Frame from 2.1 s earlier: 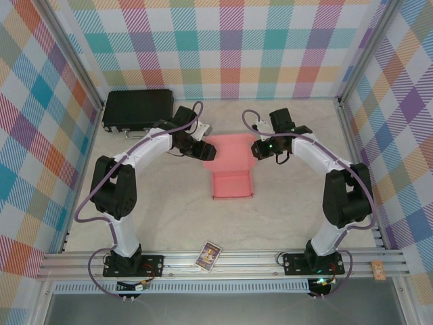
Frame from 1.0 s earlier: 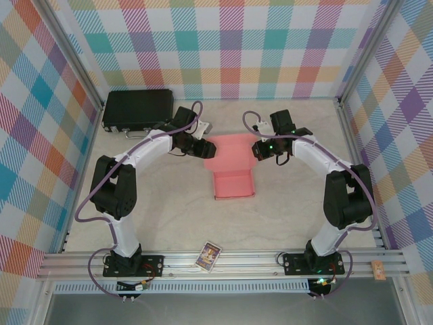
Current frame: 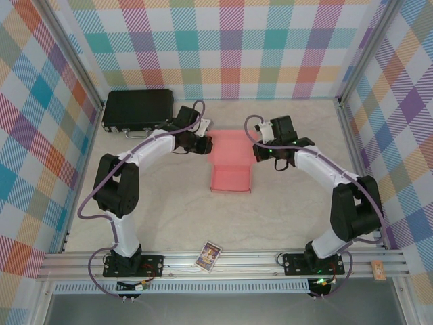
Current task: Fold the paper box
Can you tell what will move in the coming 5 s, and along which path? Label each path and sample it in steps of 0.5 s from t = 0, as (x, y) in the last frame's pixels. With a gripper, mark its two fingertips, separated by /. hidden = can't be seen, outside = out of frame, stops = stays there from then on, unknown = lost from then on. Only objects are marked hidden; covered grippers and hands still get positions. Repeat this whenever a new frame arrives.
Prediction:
pink paper box: (231, 160) (234, 150) (237, 153) (240, 150) (242, 147) (245, 144) (245, 142) (246, 143) (246, 143) (243, 142) (242, 142)
robot's left gripper: (209, 149)/(210, 149) (214, 140)/(214, 140) (214, 143)/(215, 143) (216, 147)/(217, 147) (216, 152)/(219, 152) (214, 152)/(219, 153) (199, 147)/(209, 148) (197, 138)/(209, 137) (205, 145)/(213, 144) (204, 158)/(212, 158) (201, 164)/(210, 163)
robot's right gripper: (256, 149)/(256, 149) (256, 142)/(256, 142) (257, 144)/(258, 143) (258, 146)/(258, 146) (260, 151)/(260, 151) (262, 152)/(263, 152) (257, 150)/(269, 149) (272, 166)/(283, 167) (264, 187)/(269, 188) (257, 173)/(261, 174) (270, 165)/(277, 166)

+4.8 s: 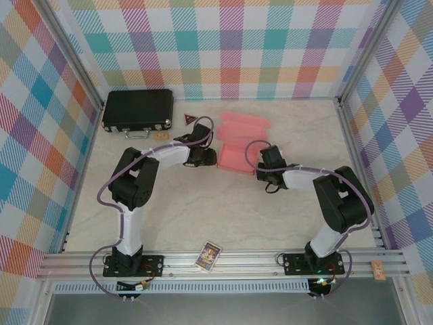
robot's left gripper: (205, 161)/(213, 161) (195, 145)/(209, 147) (200, 115)/(216, 121) (207, 121)/(220, 127) (215, 125)/(225, 128) (219, 126)/(226, 128) (221, 128)/(225, 129) (222, 130)/(223, 130) (222, 130)/(223, 130) (224, 132)/(224, 132) (227, 130)/(227, 130)
robot's right gripper: (262, 171)/(267, 172) (271, 152)/(283, 153) (271, 137)/(283, 136) (266, 139)/(276, 139) (262, 136)/(270, 137) (260, 138)/(265, 138) (261, 137)/(263, 137) (261, 138)/(265, 137) (263, 135)/(267, 134) (265, 134)/(266, 134) (267, 134)/(268, 134)

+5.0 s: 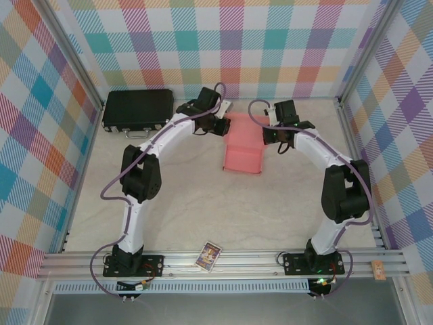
pink paper box: (245, 143) (246, 145) (246, 146) (246, 149) (246, 151) (247, 154) (247, 157) stops
robot's left gripper: (227, 129)/(227, 129) (228, 134)/(228, 134) (228, 134)/(228, 134) (229, 138)/(229, 138) (229, 140)/(229, 140) (229, 143)/(230, 143) (229, 146)/(229, 146) (230, 146)/(230, 146) (230, 145)/(230, 145) (228, 149)/(228, 149) (228, 149)/(228, 149)
robot's right gripper: (267, 134)/(268, 134) (267, 136)/(268, 136) (267, 136)/(268, 136) (268, 140)/(268, 140) (268, 144)/(269, 144) (270, 146)/(270, 146) (270, 150)/(270, 150) (272, 151)/(273, 152) (272, 151)/(272, 151) (270, 153)/(270, 153) (269, 153)/(270, 153)

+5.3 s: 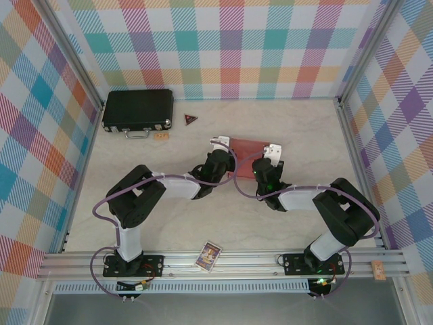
robot's left gripper: (229, 148)/(229, 148) (229, 151)/(231, 151) (229, 153)/(232, 153) (231, 155)/(232, 155) (232, 155)/(232, 155) (233, 155)/(233, 155) (234, 156)/(234, 156) stops
robot's right gripper: (270, 153)/(270, 153) (270, 155)/(271, 155) (270, 157)/(271, 157) (271, 158)/(272, 158) (272, 160)/(272, 160) (272, 160)/(273, 160) (273, 160)/(273, 160) stops

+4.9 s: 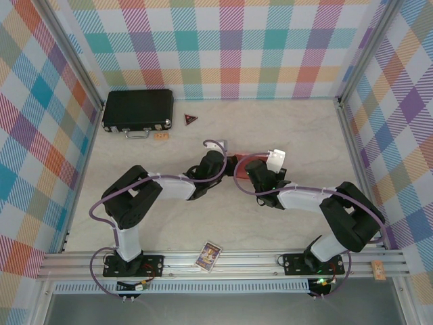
pink paper box: (251, 167) (250, 167) (250, 169) (251, 170) (254, 172) stops
robot's left gripper: (235, 158)/(235, 158) (233, 162)/(233, 162) (232, 168)/(233, 168) (231, 172)/(232, 173) (229, 174)/(232, 175) (223, 180)/(226, 180) (210, 174)/(216, 175) (196, 155)/(204, 155) (222, 136)/(235, 138) (234, 157)/(245, 159) (234, 172)/(241, 173)
robot's right gripper: (274, 163)/(275, 163) (273, 167)/(274, 167) (272, 172)/(273, 172) (272, 176)/(276, 177) (273, 180)/(282, 182) (275, 186)/(287, 188) (272, 191)/(286, 193) (291, 202)/(305, 210) (305, 179)/(319, 188) (278, 168)/(292, 172) (274, 183)/(285, 186)

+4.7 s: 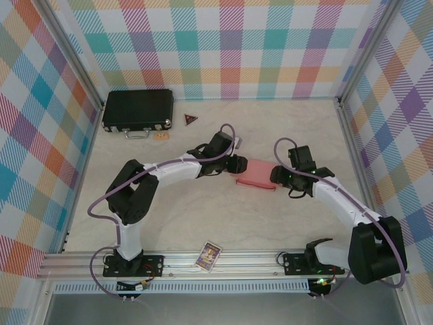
pink paper box: (257, 174) (253, 174) (249, 175) (245, 175) (245, 175) (245, 175) (243, 177) (235, 184) (233, 186) (232, 186) (228, 180)
robot's left gripper: (235, 162)/(244, 164) (235, 172)/(241, 173) (228, 176)/(234, 176) (222, 176)/(229, 176) (215, 172)/(226, 173) (221, 154)/(237, 158) (229, 159)/(240, 163) (216, 176)/(226, 176) (210, 177)/(222, 174) (213, 176)/(220, 175) (214, 175)/(220, 173)
robot's right gripper: (275, 176)/(289, 180) (272, 182)/(282, 185) (264, 174)/(270, 176) (265, 169)/(273, 170) (265, 168)/(272, 169) (267, 177)/(278, 180) (257, 194)/(266, 199) (249, 182)/(257, 187) (242, 179)/(250, 184) (235, 186)/(243, 191) (233, 178)/(240, 181)

